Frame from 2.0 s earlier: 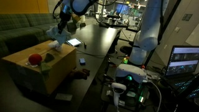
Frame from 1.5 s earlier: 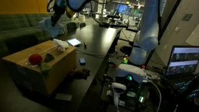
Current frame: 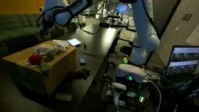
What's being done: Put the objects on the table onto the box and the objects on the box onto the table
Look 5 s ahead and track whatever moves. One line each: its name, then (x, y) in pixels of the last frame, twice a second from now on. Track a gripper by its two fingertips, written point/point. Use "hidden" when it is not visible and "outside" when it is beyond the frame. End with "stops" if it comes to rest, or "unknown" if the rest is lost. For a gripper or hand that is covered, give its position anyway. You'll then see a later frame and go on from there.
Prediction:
gripper: (46, 34)/(43, 38) (41, 33)/(36, 39) (34, 38)/(29, 45) (32, 44)/(26, 52) (35, 51)/(29, 60) (34, 54)/(28, 62) (35, 55)/(29, 63) (37, 55)/(31, 63) (37, 56)/(31, 63) (38, 56)/(33, 64) (37, 58)/(35, 60)

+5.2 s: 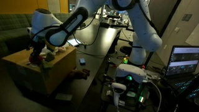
red plush radish with green leaves: (41, 61) (41, 59) (45, 57) (58, 60) (71, 66) (72, 71) (73, 76) (71, 82) (68, 86) stops
gripper: (36, 58)/(35, 59) (35, 57)/(35, 58) (39, 51)/(38, 52) (54, 54)/(53, 56) (69, 62)/(69, 63) (73, 66)/(73, 67) (72, 72)/(72, 73) (70, 75)/(69, 77) (70, 72)/(68, 78) (70, 74)/(67, 82) (69, 83)/(66, 93)

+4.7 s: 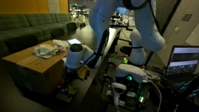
gripper: (69, 78)/(66, 87) (69, 87)/(66, 98) (69, 95)/(66, 106) (70, 100)/(66, 111) (68, 98)/(63, 109) (70, 97)/(66, 107) (71, 96)/(67, 106) (71, 96)/(67, 106) (70, 97)/(66, 107) (69, 100)/(66, 107) (68, 100)/(66, 106)

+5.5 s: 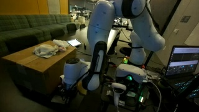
dark gray rectangular block: (60, 100) (59, 89) (57, 73) (54, 59) (44, 60) (36, 62) (34, 63) stops
gripper: (70, 100)/(68, 107) (74, 92)/(73, 98) (71, 72)/(69, 77) (64, 59)/(63, 63) (55, 59)/(54, 63) (47, 62)/(46, 66) (44, 60)/(42, 66) (44, 56)/(42, 63) (56, 46)/(54, 53) (74, 38)/(72, 44) (85, 35)/(82, 40)

